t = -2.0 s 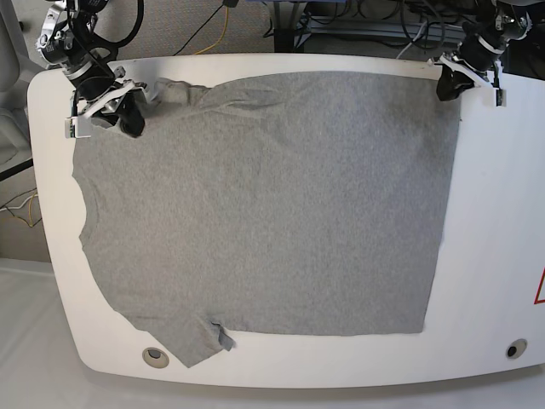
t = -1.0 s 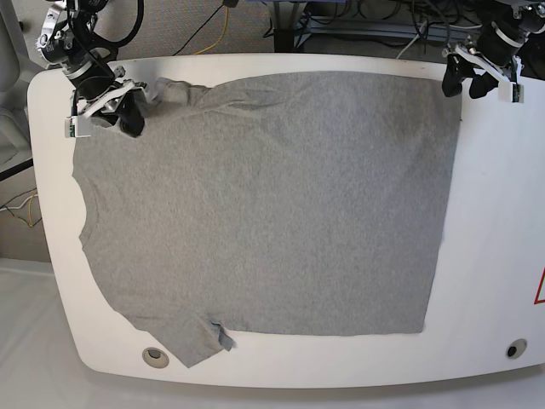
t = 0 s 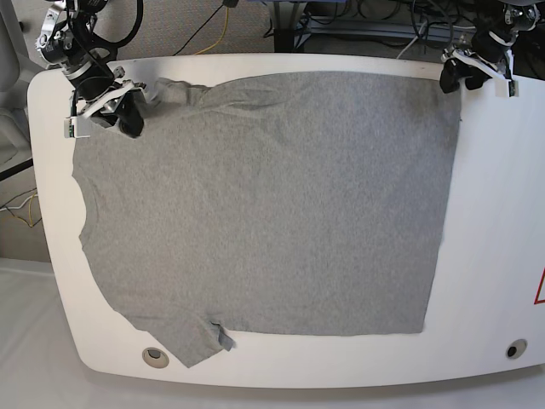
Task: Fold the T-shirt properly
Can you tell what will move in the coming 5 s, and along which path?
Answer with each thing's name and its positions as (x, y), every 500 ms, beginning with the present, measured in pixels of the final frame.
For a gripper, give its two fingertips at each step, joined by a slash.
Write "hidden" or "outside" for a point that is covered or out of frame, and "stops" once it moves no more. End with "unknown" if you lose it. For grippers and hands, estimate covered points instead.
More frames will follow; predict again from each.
grey T-shirt: (263, 207) (263, 207) (263, 207) (263, 207) (263, 209) (263, 213) (263, 225) (263, 235) (263, 240) stops
robot's left gripper: (472, 92)/(450, 93) (465, 93)/(444, 95) (461, 96)/(441, 98) (449, 100)/(444, 100) (448, 107)/(447, 107) (452, 119)/(451, 119) (457, 148)/(457, 148) (463, 179)/(462, 179) (460, 187)/(459, 187) (460, 193)/(460, 194) (462, 197)/(461, 197)
robot's right gripper: (137, 135)/(137, 136) (137, 135)/(137, 135) (139, 135)/(138, 135) (139, 135)/(138, 135) (138, 135)/(138, 135) (136, 154)/(135, 154) (133, 179)/(133, 179) (130, 197)/(129, 197) (125, 211)/(125, 211) (120, 220)/(120, 220) (117, 223)/(117, 223)

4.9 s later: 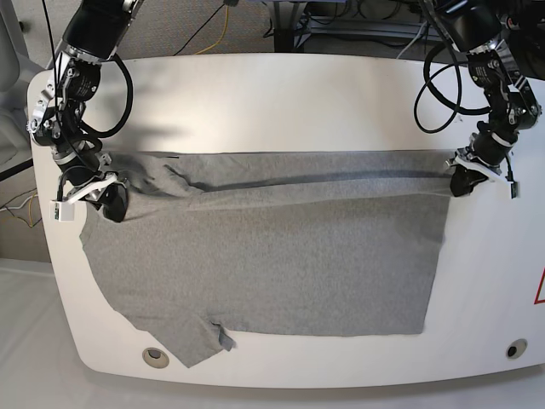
robot's left gripper: (462, 196)/(461, 196) (462, 197)/(462, 197) (461, 195)/(455, 196) (473, 200)/(453, 202) (474, 201)/(452, 203) (482, 178)/(460, 179) (479, 175)/(457, 176) (465, 178)/(444, 180) (466, 178)/(445, 180) (469, 173)/(448, 177) (470, 172)/(449, 174)
robot's right gripper: (118, 222)/(117, 222) (120, 224)/(119, 224) (126, 227)/(116, 225) (128, 230)/(99, 227) (100, 227)/(71, 224) (106, 210)/(77, 207) (109, 202)/(79, 199) (98, 191)/(70, 185) (104, 181)/(77, 173) stops

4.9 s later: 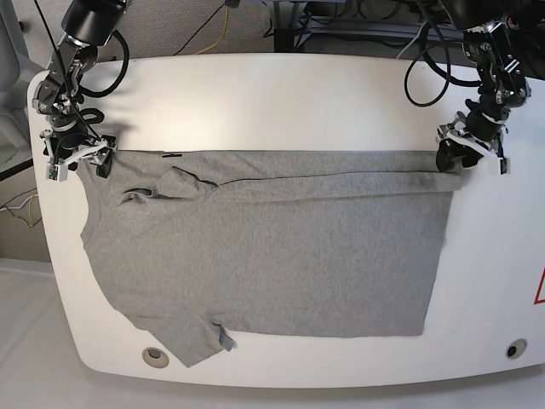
grey T-shirt: (263, 244) (263, 244) (263, 244) (263, 242) (264, 239) (264, 236) (268, 214) (272, 184) (274, 168) (275, 164) (275, 164)
robot's left gripper: (467, 169)/(446, 172) (473, 173)/(452, 177) (457, 174)/(440, 176) (446, 173)/(445, 173) (447, 173)/(446, 173) (456, 177)/(454, 177) (457, 143)/(456, 143) (467, 111)/(466, 111) (467, 97)/(466, 97) (468, 92)/(466, 91) (483, 94)/(459, 91)
robot's right gripper: (104, 178)/(78, 171) (104, 178)/(78, 171) (106, 179)/(81, 173) (99, 177)/(96, 176) (98, 177)/(96, 176) (101, 167)/(98, 166) (109, 136)/(106, 135) (107, 110)/(104, 110) (111, 87)/(108, 87) (113, 83)/(110, 83) (118, 82)/(104, 82)

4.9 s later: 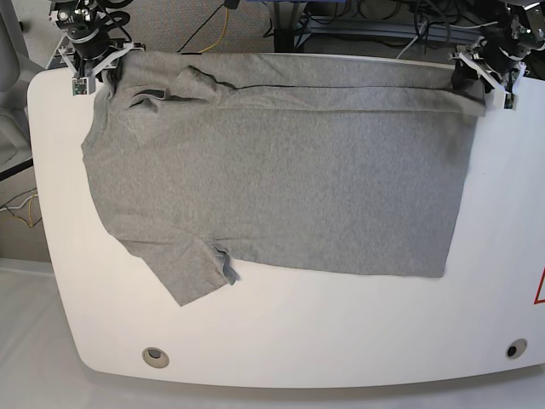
robot's left gripper: (480, 94)/(459, 91) (503, 103)/(475, 102) (521, 133)/(494, 135) (520, 197)/(490, 197) (511, 225)/(480, 227) (480, 243)/(452, 246) (465, 247)/(437, 249) (458, 251)/(431, 254) stops
robot's right gripper: (115, 82)/(108, 82) (102, 92)/(77, 91) (105, 109)/(78, 110) (110, 163)/(82, 165) (133, 209)/(107, 210) (148, 223)/(124, 223) (144, 245)/(122, 242) (149, 245)/(128, 241) (149, 248)/(128, 243) stops

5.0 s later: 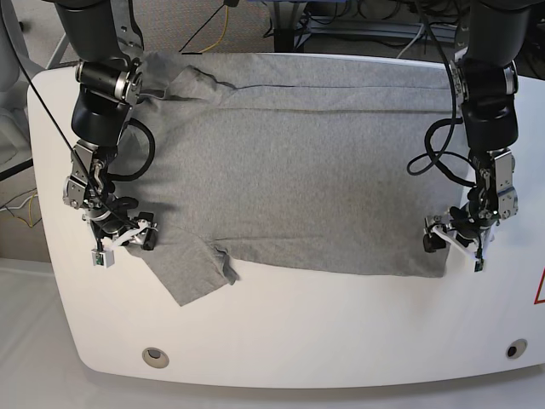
robot's left gripper: (457, 249)/(430, 252) (452, 246)/(425, 248) (454, 251)/(426, 253) (454, 254)/(426, 255) (460, 258)/(432, 259) (468, 255)/(440, 256) (469, 254)/(440, 254) (473, 246)/(446, 249) (471, 244)/(444, 247) (470, 249)/(443, 251) (465, 249)/(438, 249)
robot's right gripper: (150, 250)/(129, 246) (150, 255)/(129, 251) (150, 253)/(129, 249) (150, 251)/(129, 247) (150, 252)/(129, 248) (151, 269)/(130, 264) (148, 266)/(127, 261) (149, 264)/(127, 259) (155, 259)/(134, 254) (164, 259)/(143, 254) (162, 257)/(141, 252)

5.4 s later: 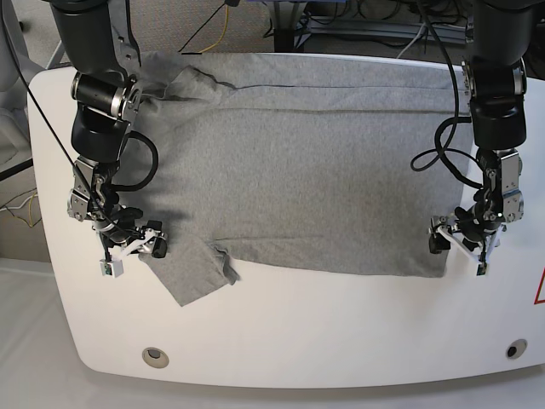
robot's left gripper: (463, 254)/(435, 254) (462, 249)/(435, 250) (460, 247)/(432, 247) (459, 247)/(432, 247) (459, 247)/(432, 248) (450, 250)/(421, 249) (431, 252)/(430, 252) (436, 250)/(435, 250) (436, 259)/(435, 259) (433, 260)/(432, 260) (437, 251)/(436, 251)
robot's right gripper: (160, 254)/(139, 250) (160, 252)/(139, 248) (150, 248)/(148, 248) (150, 247)/(149, 247) (149, 245)/(148, 245) (150, 245)/(150, 245) (150, 245)/(150, 245) (150, 246)/(150, 246) (149, 247)/(149, 246) (136, 258)/(135, 258) (132, 256)/(131, 256)

